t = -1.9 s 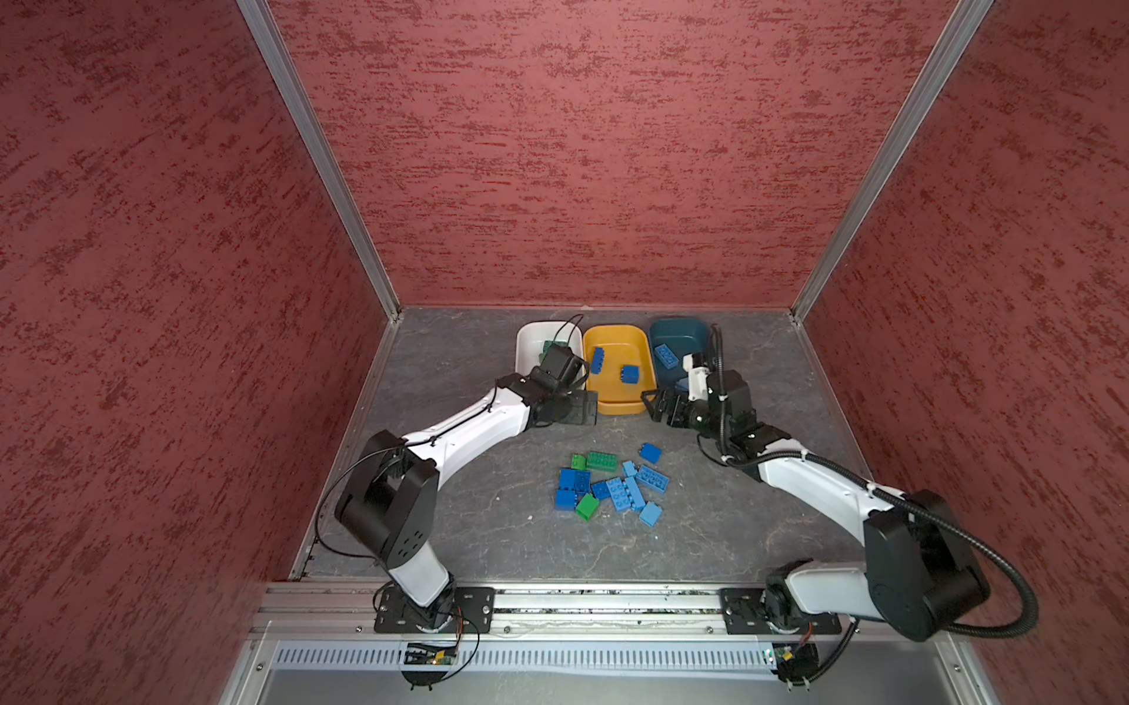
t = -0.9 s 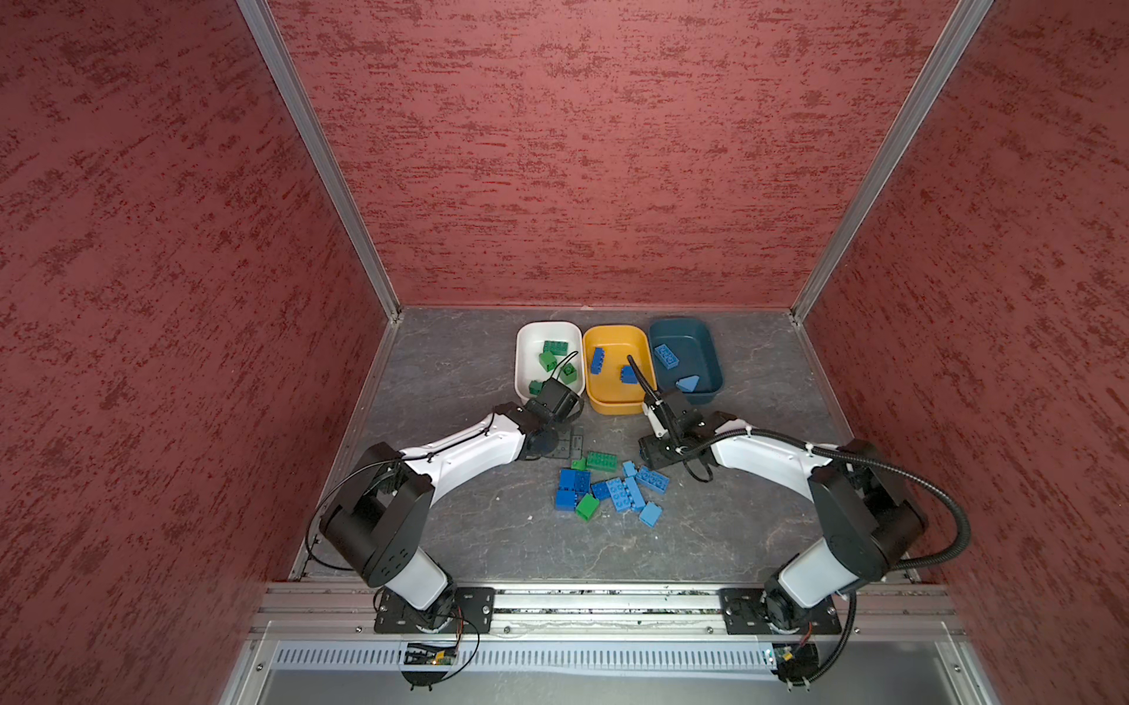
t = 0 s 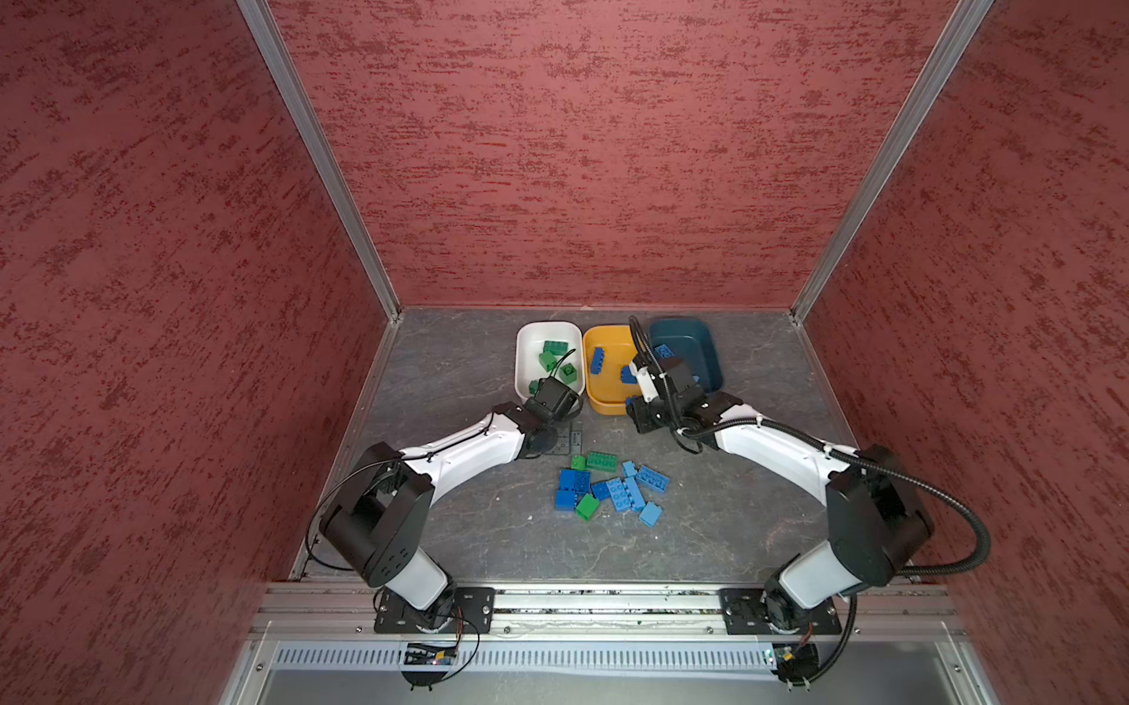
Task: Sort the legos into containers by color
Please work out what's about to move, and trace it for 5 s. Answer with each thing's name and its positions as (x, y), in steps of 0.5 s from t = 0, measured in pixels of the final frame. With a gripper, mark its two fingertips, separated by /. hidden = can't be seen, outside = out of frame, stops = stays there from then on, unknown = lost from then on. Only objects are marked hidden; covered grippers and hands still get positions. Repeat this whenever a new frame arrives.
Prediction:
dark blue square brick: (633, 409) (600, 368) (605, 379) stops
light blue long brick: (653, 478) (653, 478) (653, 478) (653, 478) (653, 478) hidden (651, 453) (663, 405) hidden (690, 344) (690, 344)
robot's left gripper: (533, 439)/(574, 440) (533, 440)/(574, 439) (535, 443)/(576, 443) (539, 440)/(580, 440) (530, 440)/(571, 436) (523, 441)/(564, 432) (526, 440)/(567, 431) (530, 440)/(570, 432) (536, 440)/(578, 438) (544, 446)/(585, 449) (551, 464)/(576, 467)
robot's right gripper: (629, 410)/(641, 406) (603, 366)/(619, 363) (611, 380)/(638, 374) (641, 456)/(669, 444) (652, 488)/(671, 465) (648, 492)/(656, 472) (649, 473)/(655, 461) (680, 367)/(692, 366) (691, 346)/(703, 347) (682, 344)/(710, 344) (690, 346)/(729, 352)

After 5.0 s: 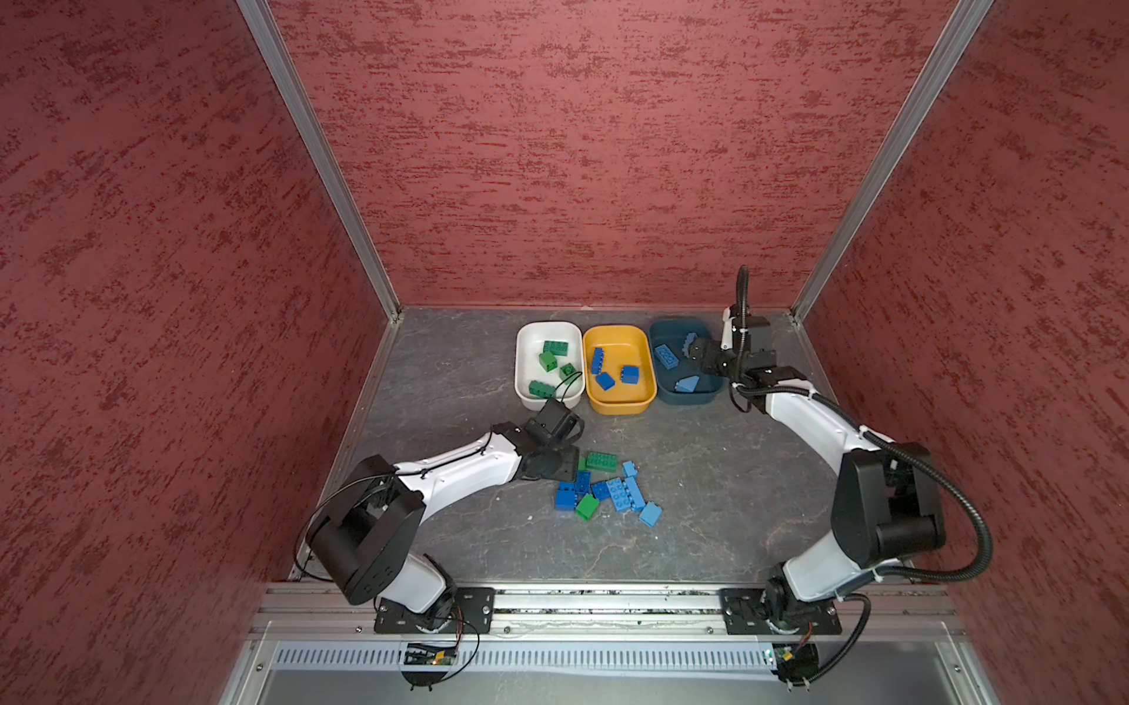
dark blue square brick: (566, 478) hidden hidden hidden hidden hidden (633, 368) stops
robot's left gripper: (551, 465)/(576, 468) (555, 472)/(576, 475) (547, 477)/(566, 479) (551, 470)/(564, 471) (552, 395)/(565, 393) (603, 367)/(614, 364) (607, 353)/(639, 347) (574, 399)/(613, 399) (552, 458)/(580, 461) (563, 464)/(585, 468) (568, 464)/(582, 467)
robot's right gripper: (691, 347)/(730, 353) (693, 350)/(731, 358) (692, 349)/(730, 358) (691, 347)/(728, 357) (696, 330)/(732, 342) (679, 355)/(706, 371) (677, 356)/(704, 373) (673, 358)/(700, 374) stops

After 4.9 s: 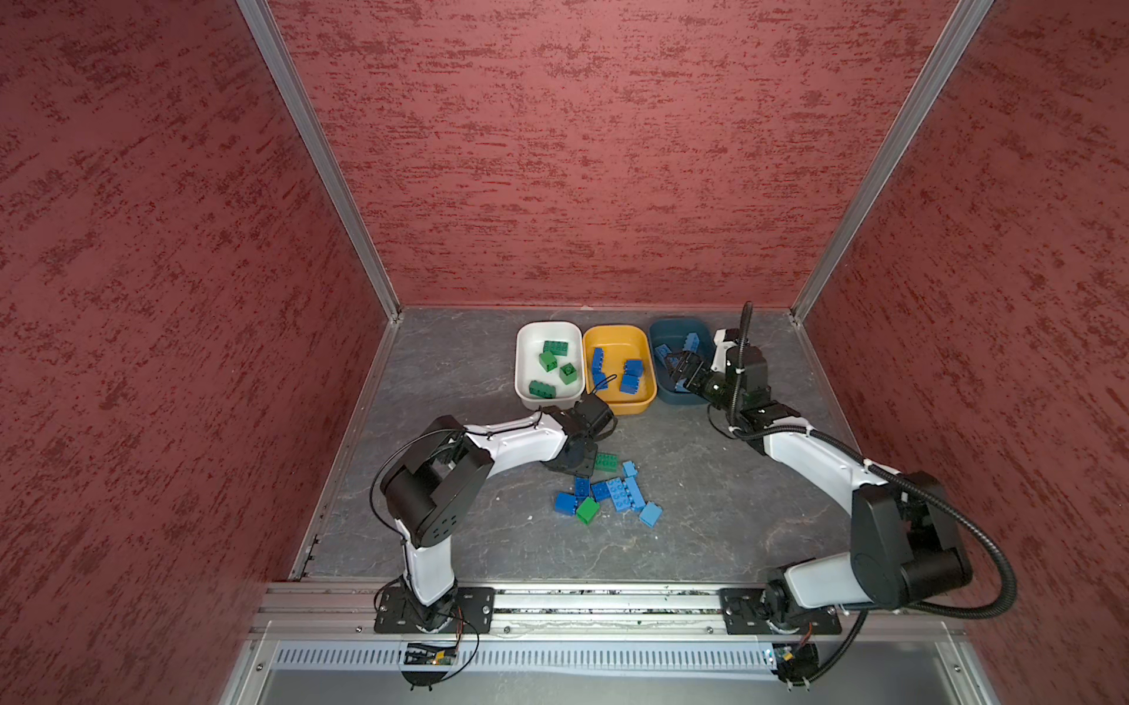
green long brick: (602, 462) (602, 462) (602, 462) (602, 462) (602, 462) (602, 462) hidden hidden hidden hidden (543, 377)
robot's left gripper: (567, 464)/(583, 468) (566, 454)/(578, 457) (544, 377)/(556, 376) (528, 341)/(540, 341) (527, 344)/(559, 344) (568, 416)/(608, 425) (578, 461)/(618, 470) (584, 462)/(614, 470) (584, 457)/(610, 464) (528, 366)/(554, 364) (529, 365)/(565, 362)
robot's right gripper: (666, 356)/(694, 373) (663, 356)/(692, 371) (662, 356)/(690, 371) (664, 355)/(694, 370) (666, 359)/(698, 373) (676, 369)/(709, 385) (679, 372)/(712, 389) (681, 373)/(715, 389) (681, 372)/(715, 388) (675, 365)/(709, 380) (653, 378)/(689, 387)

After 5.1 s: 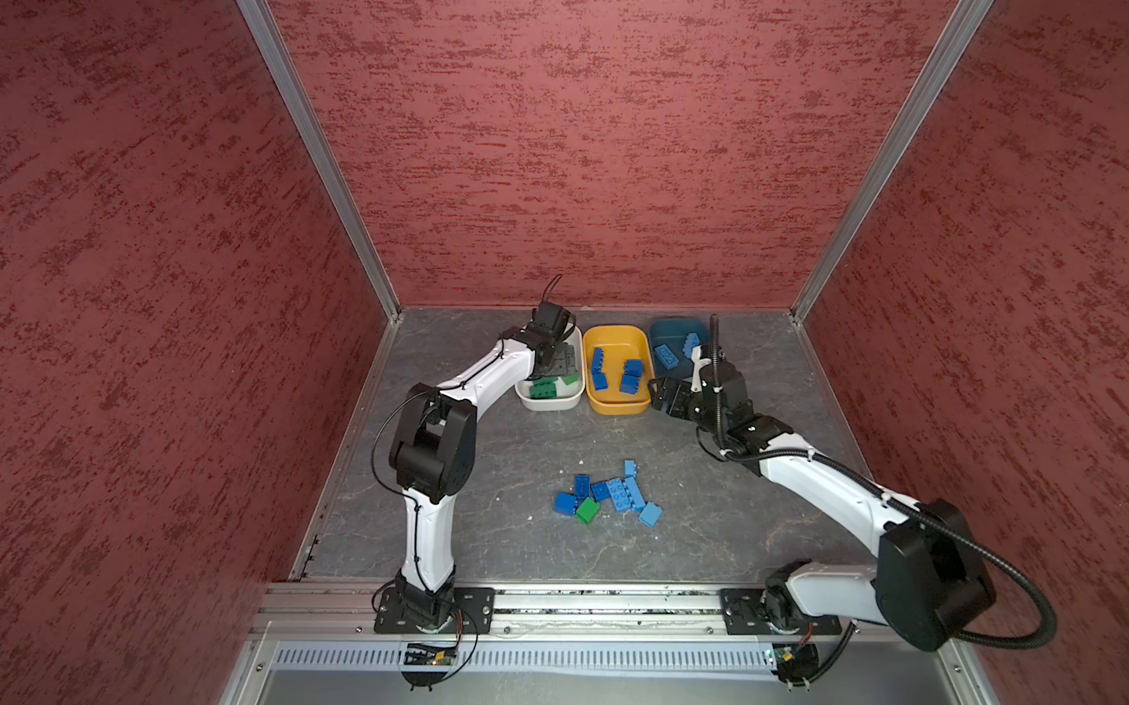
small light blue brick: (630, 469) (630, 469) hidden hidden hidden hidden (667, 375) stops
robot's left gripper: (528, 366)/(565, 364) (511, 380)/(552, 370) (495, 390)/(536, 375) (497, 387)/(537, 372) (499, 387)/(539, 372) (498, 385)/(538, 370) (504, 384)/(543, 369) (524, 385)/(561, 373) (533, 403)/(571, 396) stops
robot's right gripper: (649, 384)/(685, 392) (602, 453)/(641, 453) (621, 472)/(641, 471) (630, 449)/(639, 448) (682, 361)/(690, 363) (661, 360)/(679, 363) (669, 376)/(696, 381) (632, 459)/(660, 457) (632, 497)/(648, 492) (629, 497)/(641, 493) (652, 440)/(662, 440)

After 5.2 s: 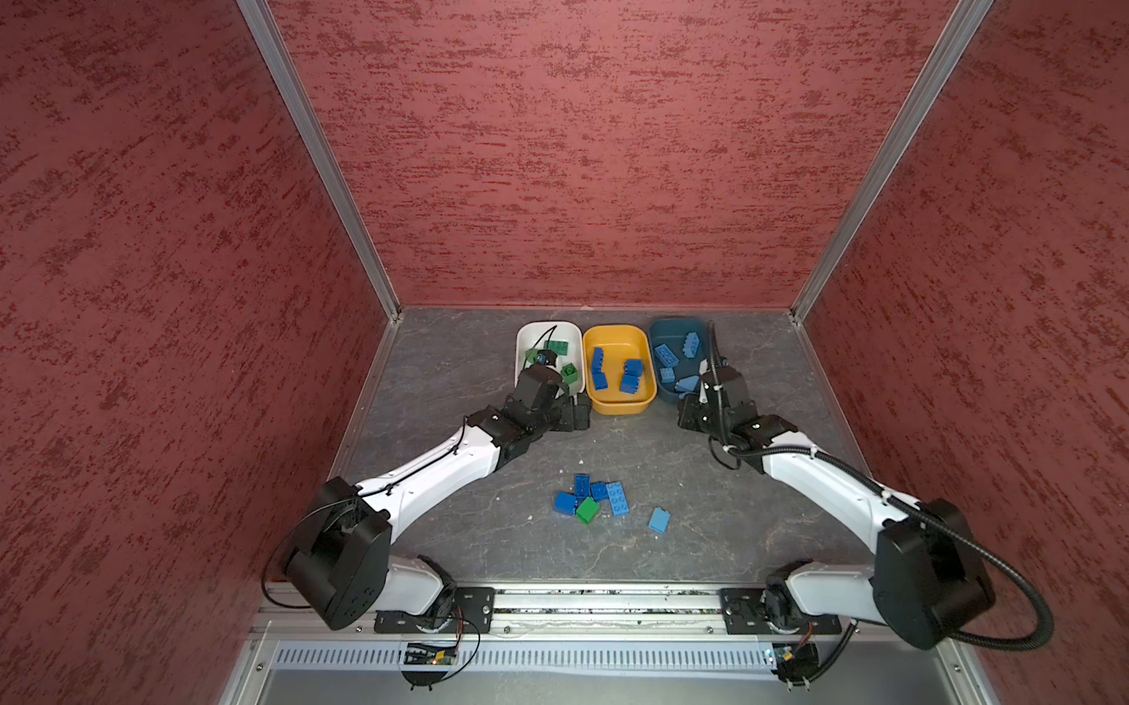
light blue long brick: (617, 499) (617, 499) (617, 499) hidden hidden hidden hidden hidden (688, 367) stops
robot's left gripper: (550, 402)/(590, 403) (577, 427)/(615, 445) (600, 468)/(628, 501) (610, 480)/(631, 514) (612, 485)/(626, 514) (611, 477)/(626, 501) (668, 367)/(692, 378) (676, 355)/(710, 360) (660, 385)/(700, 400) (601, 442)/(639, 462) (569, 484)/(602, 507)
robot's right gripper: (680, 404)/(690, 406) (694, 360)/(704, 362) (687, 361)/(727, 368) (701, 400)/(741, 411) (702, 399)/(742, 411) (703, 399)/(743, 411) (710, 374)/(746, 395) (725, 369)/(759, 392) (716, 374)/(751, 396) (673, 390)/(707, 407) (667, 389)/(701, 406)

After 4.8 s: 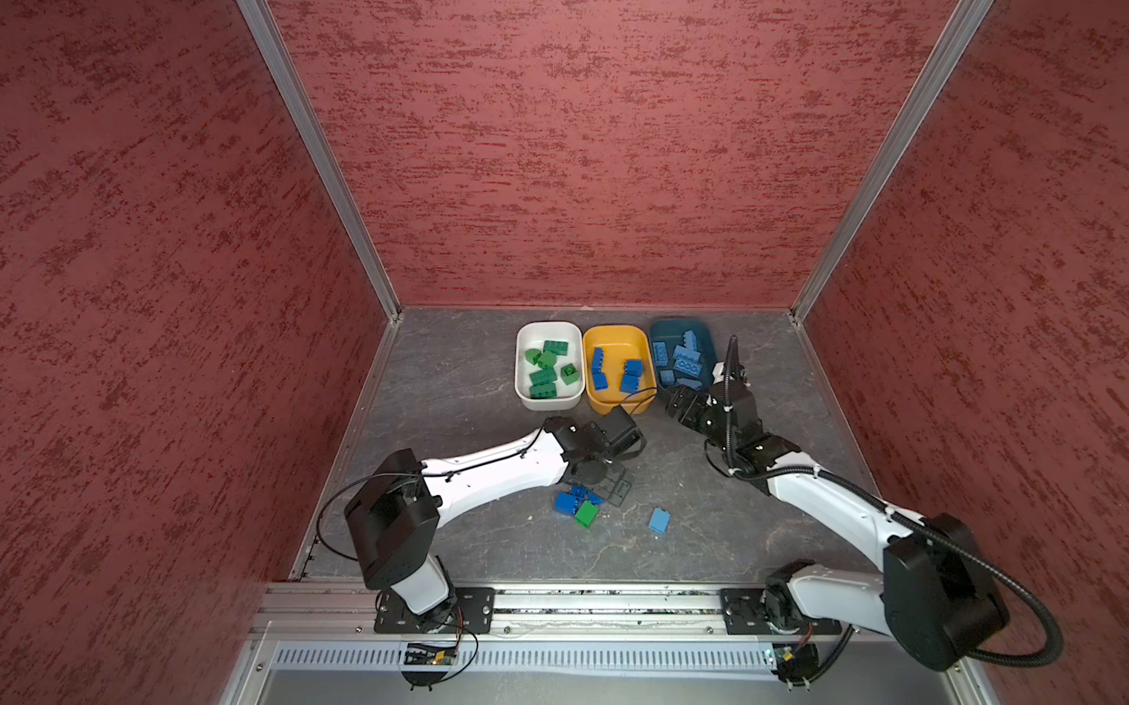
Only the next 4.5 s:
dark blue brick: (580, 486) hidden hidden hidden hidden hidden hidden hidden (609, 352) (609, 352)
robot's left gripper: (581, 465)/(620, 489) (562, 478)/(591, 494) (566, 483)/(584, 490) (561, 485)/(578, 491) (581, 463)/(593, 468) (626, 393)/(639, 397) (624, 343)/(636, 345) (610, 350)/(644, 356) (601, 411)/(641, 430) (578, 507)/(604, 530)

